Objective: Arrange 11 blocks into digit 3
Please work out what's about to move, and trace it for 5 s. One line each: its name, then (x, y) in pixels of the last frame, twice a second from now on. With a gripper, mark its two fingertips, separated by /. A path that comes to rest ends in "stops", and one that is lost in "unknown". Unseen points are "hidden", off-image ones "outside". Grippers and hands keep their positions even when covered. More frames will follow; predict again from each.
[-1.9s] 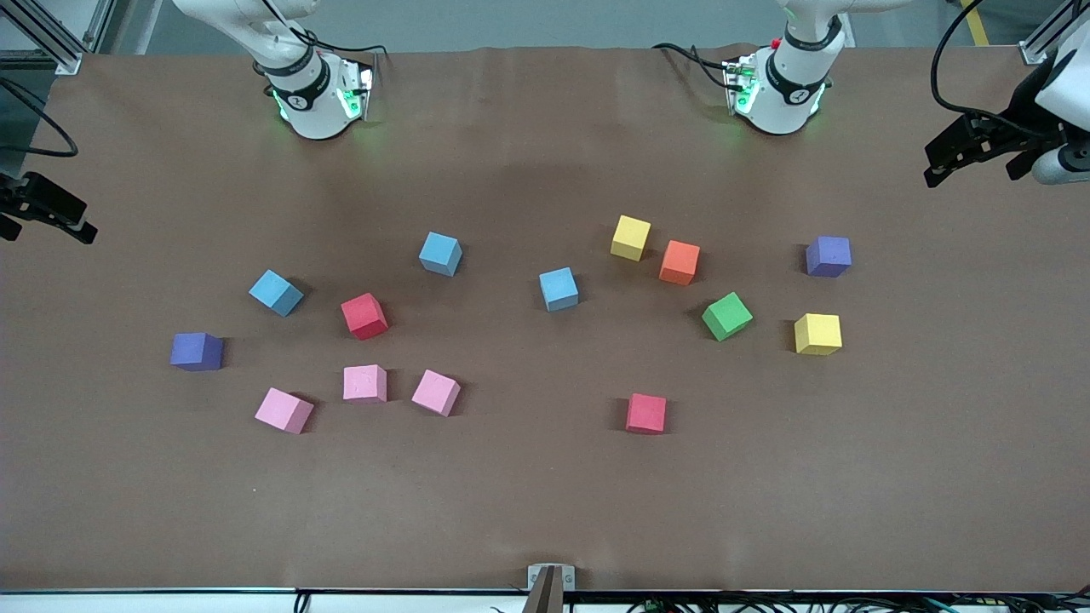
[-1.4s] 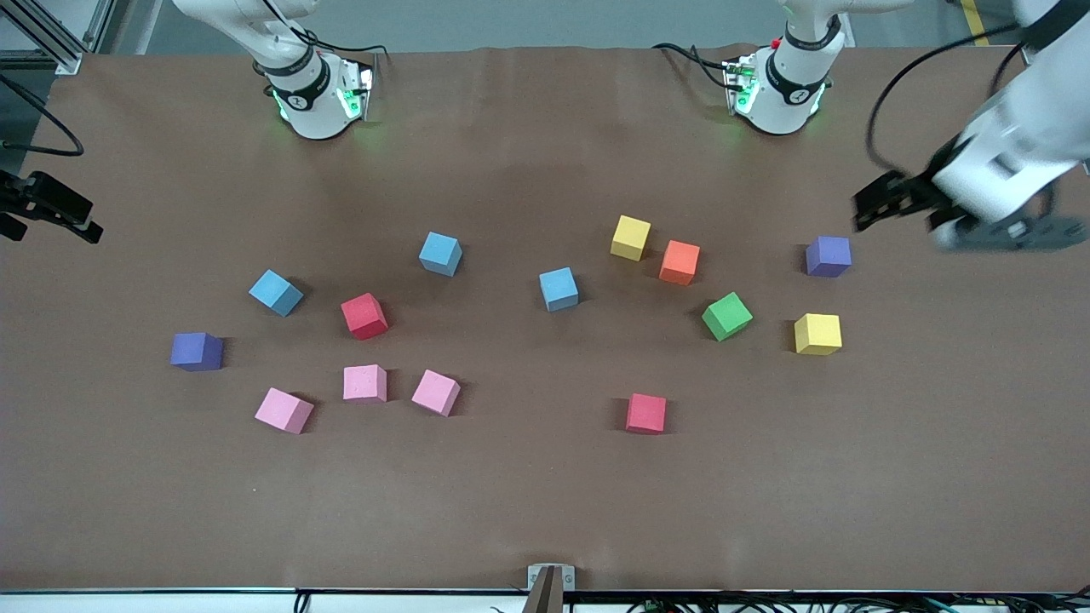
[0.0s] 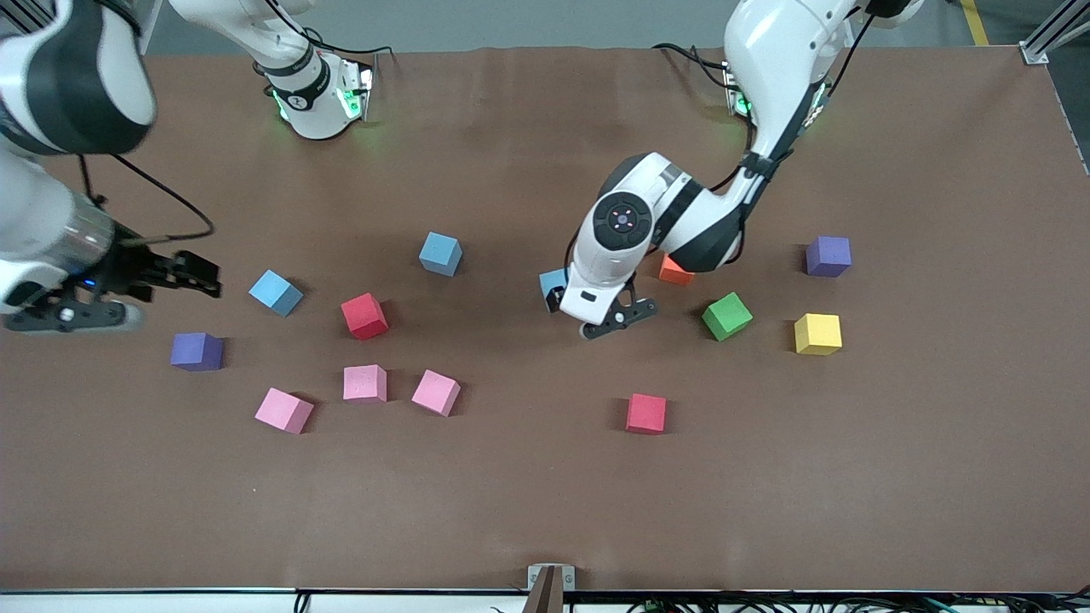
light blue cube: (559, 288) hidden hidden hidden (557, 256) (556, 234) (555, 229) (557, 234) stops
pink cube: (436, 392) (436, 392) (436, 392) (436, 392) (436, 392) (437, 393) (437, 393) (437, 394) (439, 397) (433, 389) (423, 373)
robot's left gripper: (564, 307)/(608, 290) (544, 303)/(584, 285) (538, 297)/(576, 280) (543, 290)/(569, 281) (536, 237)/(562, 233) (541, 219)/(567, 217) (543, 223)/(569, 223) (545, 228)/(571, 228) (540, 240)/(582, 237) (547, 249)/(591, 238) (608, 272)/(642, 243)
robot's right gripper: (153, 295)/(216, 291) (312, 329)/(365, 333) (363, 347)/(412, 353) (406, 356)/(451, 370) (412, 367)/(455, 383) (416, 374)/(458, 391) (419, 383)/(459, 399) (422, 387)/(452, 400) (426, 390)/(449, 399) (424, 386)/(447, 397) (408, 373)/(430, 387)

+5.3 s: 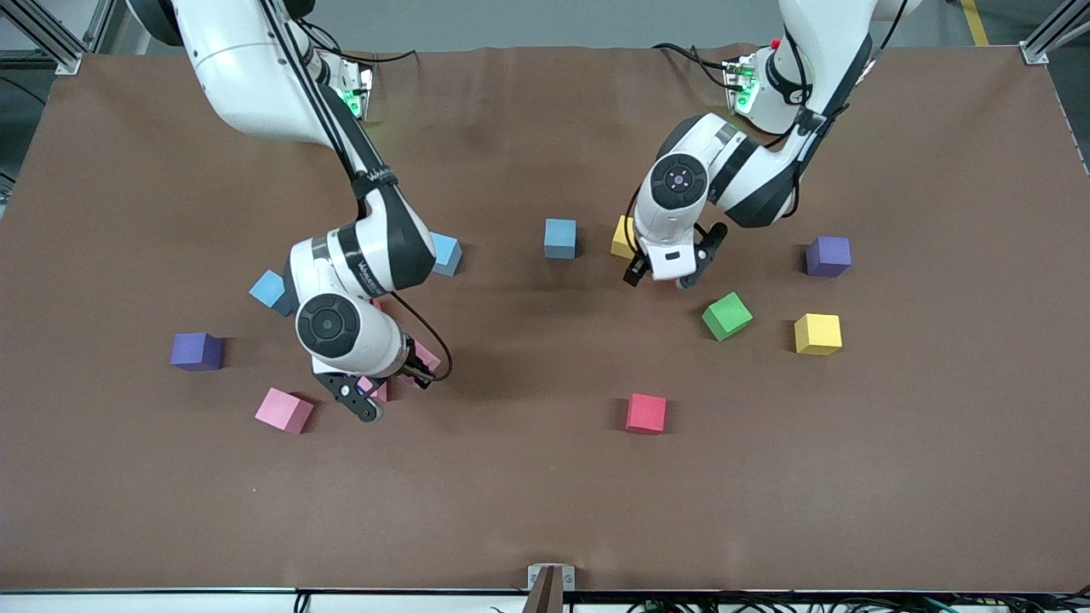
pink cube: (417, 364) (464, 319) (502, 279) (508, 264) (513, 249) stops
yellow cube: (630, 237) (630, 237) (630, 238) (628, 241) (626, 245) (623, 249) (610, 250) (598, 247) (592, 245) stops
robot's left gripper: (636, 275)/(660, 238) (638, 253)/(645, 211) (635, 256)/(643, 216) (629, 256)/(638, 219) (628, 254)/(636, 225) (624, 261)/(627, 238) (616, 259)/(614, 237) (599, 256)/(596, 234) (595, 253)/(593, 231) stops
robot's right gripper: (404, 352)/(423, 370) (454, 298)/(470, 320) (497, 265)/(503, 289) (489, 245)/(492, 269) (506, 231)/(508, 254) (518, 225)/(519, 247) stops

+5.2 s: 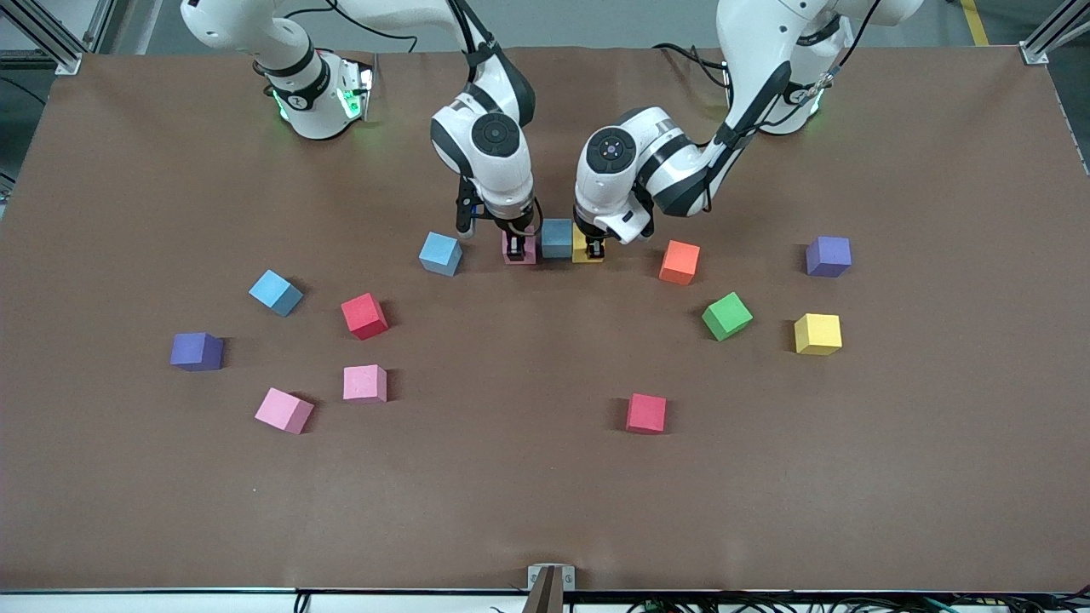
robot's left gripper: (591, 252)/(589, 230) (589, 251)/(588, 229) (589, 252)/(587, 229) (588, 252)/(586, 230) (587, 253)/(585, 231) (586, 254)/(585, 231) (581, 261)/(579, 221) (591, 248)/(589, 206) (634, 287)/(638, 237) (703, 338)/(732, 294) (744, 363)/(786, 333)
robot's right gripper: (520, 233)/(520, 254) (519, 232)/(519, 254) (519, 233)/(519, 254) (521, 230)/(520, 251) (522, 229)/(521, 250) (524, 226)/(523, 247) (520, 213)/(520, 246) (523, 206)/(524, 245) (509, 212)/(511, 253) (454, 270)/(474, 306) (418, 262)/(456, 292)

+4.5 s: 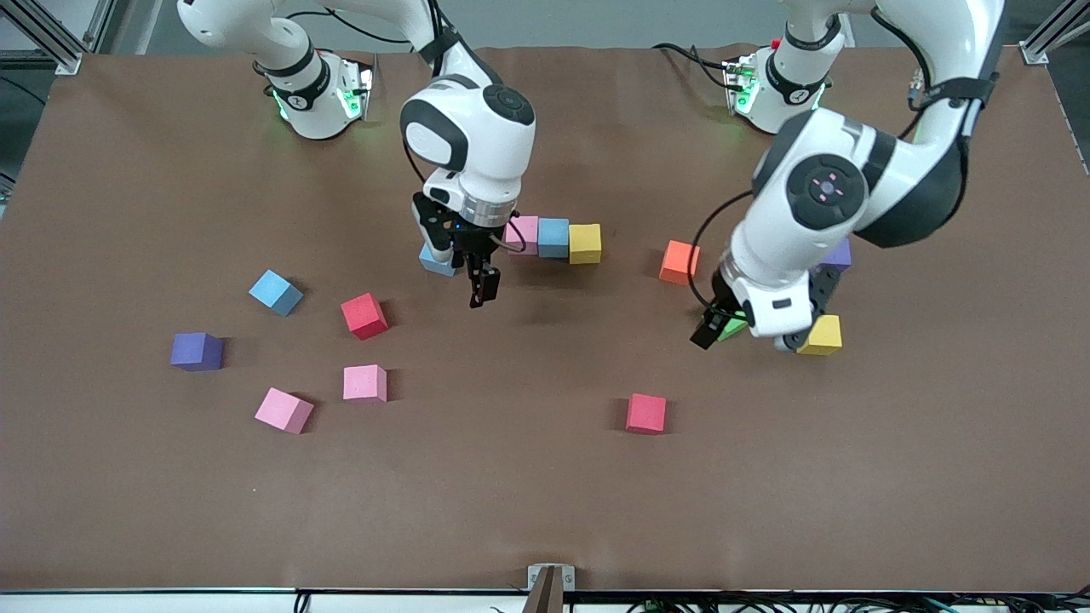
light blue cube: (439, 254) (439, 254) (439, 254) (439, 254) (439, 254) (440, 254) (441, 256) (439, 257) (439, 261) (442, 264) (459, 279)
robot's left gripper: (699, 336)/(727, 291) (741, 361)/(784, 331) (747, 372)/(788, 346) (734, 349)/(771, 325) (725, 334)/(762, 311) (708, 330)/(746, 310) (702, 324)/(741, 308) (709, 321)/(750, 304) (709, 318)/(749, 301) (707, 324)/(739, 312) (721, 340)/(744, 330)
robot's right gripper: (457, 268)/(475, 305) (421, 263)/(458, 294) (407, 244)/(454, 261) (421, 257)/(466, 269) (417, 252)/(460, 262) (411, 249)/(454, 257) (413, 244)/(456, 250) (414, 250)/(456, 256) (423, 248)/(459, 254) (428, 251)/(453, 256) (444, 271)/(470, 274)

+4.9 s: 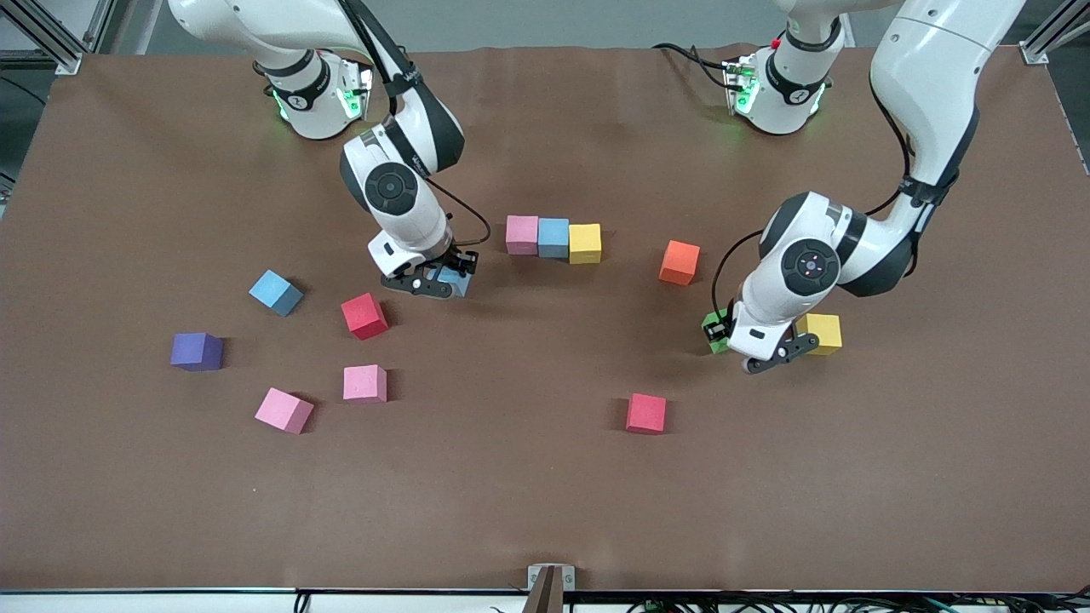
light blue cube: (451, 276) (481, 289) (505, 296) (518, 287) (523, 276) (523, 272) (523, 272) (521, 271) stops
green cube: (724, 330) (737, 345) (746, 358) (760, 367) (776, 375) (784, 379) (776, 378) stops
robot's left gripper: (716, 337)/(740, 327) (730, 351)/(754, 340) (740, 364)/(765, 351) (753, 377)/(776, 364) (775, 384)/(798, 369) (779, 389)/(802, 374) (769, 387)/(792, 373) stops
robot's right gripper: (438, 268)/(464, 273) (463, 283)/(490, 283) (491, 289)/(517, 287) (503, 271)/(528, 269) (511, 262)/(536, 260) stops

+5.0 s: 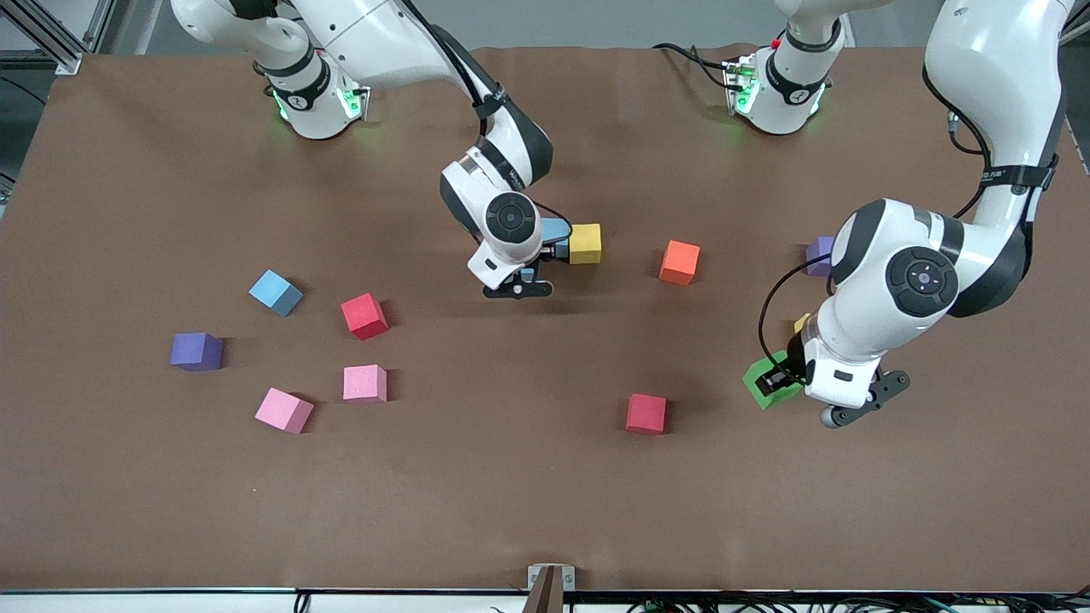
green cube: (772, 380) (772, 380) (772, 380) (772, 380) (770, 380) (768, 380) (768, 379) (764, 376) (759, 373) (750, 369) (731, 364)
robot's left gripper: (765, 389)/(789, 375) (766, 390)/(789, 375) (765, 390)/(789, 375) (765, 390)/(789, 375) (764, 389)/(788, 375) (762, 389)/(786, 375) (761, 388)/(785, 375) (759, 386)/(783, 372) (753, 383)/(777, 369) (746, 381)/(768, 364) (728, 375)/(747, 355)
robot's right gripper: (507, 260)/(532, 259) (507, 259)/(532, 258) (501, 258)/(545, 261) (404, 314)/(451, 328) (318, 389)/(365, 393) (319, 400)/(366, 403) (321, 399)/(369, 395) (330, 394)/(377, 389) (335, 391)/(381, 385) (341, 388)/(385, 383) (355, 389)/(383, 386)

